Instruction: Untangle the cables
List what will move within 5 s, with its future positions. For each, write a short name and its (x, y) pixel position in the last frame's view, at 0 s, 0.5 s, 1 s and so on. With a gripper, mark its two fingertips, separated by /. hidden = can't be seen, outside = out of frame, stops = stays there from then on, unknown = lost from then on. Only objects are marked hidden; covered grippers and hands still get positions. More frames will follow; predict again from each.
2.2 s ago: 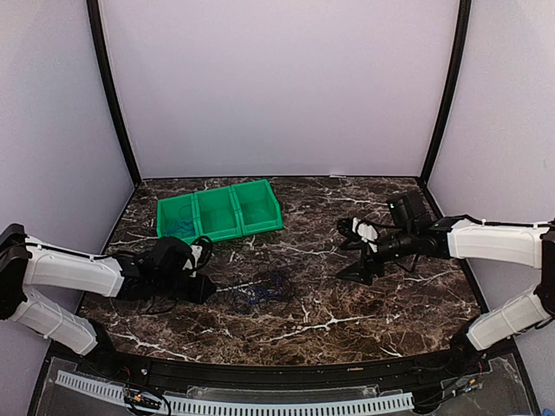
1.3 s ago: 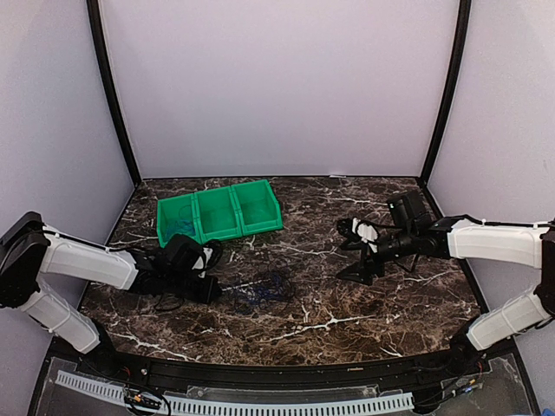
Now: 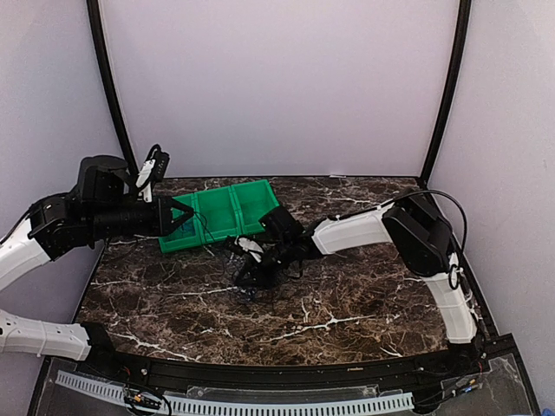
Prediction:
black cable: (236, 263) (169, 181) (143, 149) (109, 137) (135, 189) (177, 230) (191, 212) (209, 175) (213, 148) (204, 131) (212, 165)
black cable: (252, 283) (259, 283) (289, 276) (330, 262) (343, 263) stops
dark blue cable: (248, 284) (257, 287) (289, 276) (328, 256) (344, 257) stops
robot's left gripper: (192, 212)/(192, 212) (89, 43)/(89, 42) (126, 71)/(126, 70) (20, 18)/(21, 18) (150, 103)/(150, 103) (161, 185)/(162, 185) (191, 153)/(192, 153) (205, 102)/(205, 102) (213, 52)/(214, 52) (194, 12)/(195, 12) (215, 83)/(216, 83)
robot's right gripper: (237, 284)/(237, 284) (246, 287)/(248, 283) (277, 278)/(279, 273) (329, 256)/(334, 253) (336, 253)/(343, 248) (347, 199)/(359, 186) (361, 226)/(374, 211) (357, 227)/(369, 212) stops

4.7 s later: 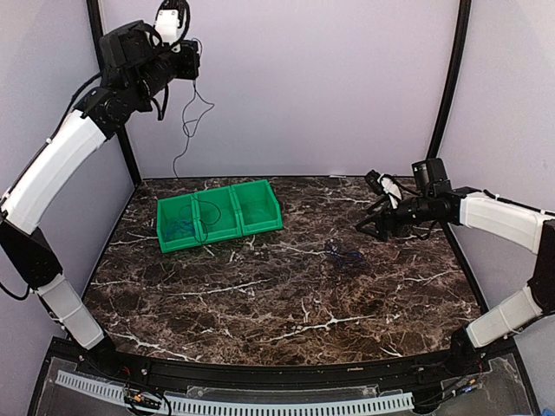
black cable: (196, 149) (226, 179) (210, 122) (214, 158) (218, 196) (219, 208) (219, 220) stops
robot's left gripper: (198, 45)/(199, 45) (217, 86)/(217, 87) (199, 14)/(200, 14) (198, 16)/(199, 16) (217, 119)/(217, 119) (217, 157)/(218, 158) (227, 196)/(227, 196) (219, 208)/(220, 208) (210, 205)/(219, 205) (186, 198)/(202, 196) (207, 246)/(222, 246)
robot's right gripper: (357, 228)/(368, 212) (357, 230)/(368, 214) (356, 232)/(367, 217) (356, 234)/(367, 219) (356, 236)/(367, 221) (356, 240)/(367, 224) (356, 242)/(366, 227) (356, 244)/(366, 229) (355, 248)/(364, 233) (355, 249)/(365, 234) (353, 252)/(362, 237)

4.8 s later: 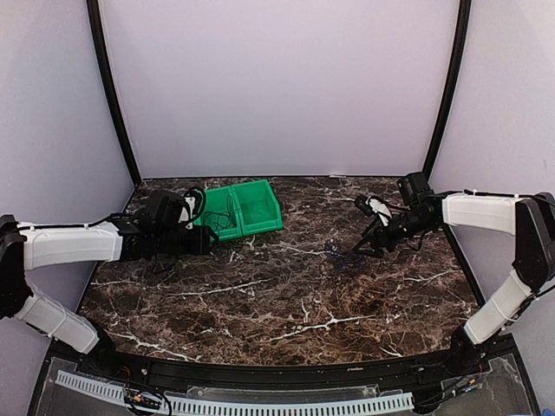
robot's left gripper: (202, 238)/(217, 239) (211, 253)/(223, 252) (217, 253)/(229, 254) (226, 255)/(228, 256) (226, 213)/(226, 213) (224, 197)/(224, 197) (218, 213)/(222, 213) (197, 194)/(212, 191) (218, 206)/(232, 204) (222, 202)/(223, 202) (218, 217)/(219, 217)

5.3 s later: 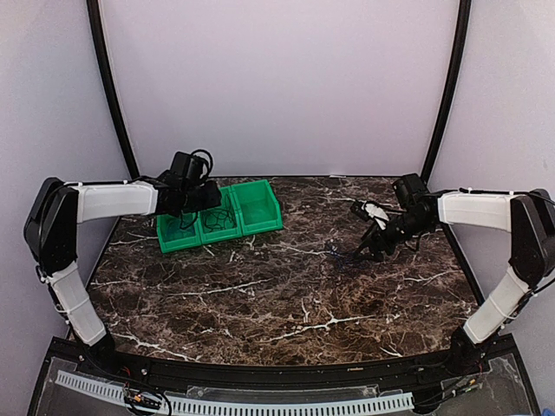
black cable: (343, 263) (343, 263) (343, 263) (343, 263) (343, 263) (343, 263) (343, 263) (342, 261) (339, 248) (342, 250) (344, 260)
dark blue cable: (346, 257) (346, 257) (346, 257) (346, 257) (346, 257) (346, 257) (346, 257) (345, 255) (340, 241) (342, 249) (347, 260)
robot's left gripper: (207, 200)/(221, 196) (224, 229)/(240, 230) (237, 277)/(270, 287) (230, 284)/(266, 284) (218, 296)/(259, 291) (199, 258)/(242, 255) (147, 166)/(197, 149) (199, 152)/(237, 159) (253, 185)/(283, 196) (300, 229)/(325, 247) (305, 231)/(328, 248)
robot's right gripper: (354, 256)/(363, 241) (351, 258)/(359, 242) (348, 247)/(357, 232) (337, 242)/(345, 232) (329, 246)/(336, 237) (328, 248)/(335, 240) (323, 253)/(329, 246) (324, 253)/(327, 249) (328, 224)/(328, 224) (330, 214)/(331, 214) (333, 220)/(333, 219)

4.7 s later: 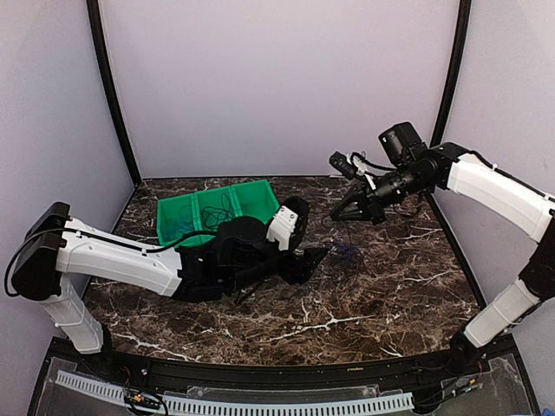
black cable: (343, 253) (345, 267) (339, 269) (318, 259) (307, 240) (278, 205) (235, 195) (227, 203) (237, 214) (247, 225) (283, 266)
dark blue cable: (344, 252) (349, 267) (343, 271) (321, 265) (312, 254) (316, 243) (311, 255) (310, 254) (312, 244) (315, 233) (303, 247)
robot's left gripper: (303, 234)/(327, 251) (310, 227)/(332, 242) (323, 227)/(324, 227) (317, 213)/(317, 213) (308, 182)/(308, 182) (251, 141)/(252, 141) (142, 84)/(143, 84) (66, 32)/(67, 32) (54, 38)/(54, 37) (159, 96)/(160, 96) (273, 233)/(273, 233)
robot's right gripper: (332, 217)/(332, 217) (333, 226)/(333, 226) (334, 234)/(333, 232) (327, 255)/(324, 240) (314, 266)/(313, 255) (316, 249)/(316, 248) (330, 259)/(331, 257) (339, 254)/(339, 253) (339, 255)/(340, 254) (329, 225)/(329, 224) (318, 239)/(318, 237)

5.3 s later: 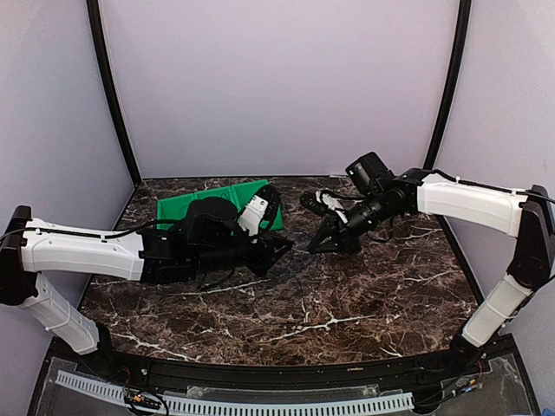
black cable: (290, 271) (294, 273) (265, 220) (218, 130) (214, 152) (219, 175) (219, 178) (220, 203) (219, 218) stops
robot's left gripper: (286, 241)/(291, 244) (296, 247)/(299, 248) (270, 209)/(271, 209) (205, 65)/(205, 65) (196, 66)/(197, 66) (218, 111)/(219, 111) (217, 128)/(218, 128) (214, 168)/(214, 168) (214, 205)/(214, 205) (213, 218)/(213, 218) (195, 201)/(210, 199)
robot's right gripper: (310, 252)/(310, 250) (309, 254)/(309, 252) (328, 257)/(327, 238) (347, 279)/(349, 263) (346, 277)/(349, 259) (346, 280)/(348, 263) (345, 281)/(348, 264) stops

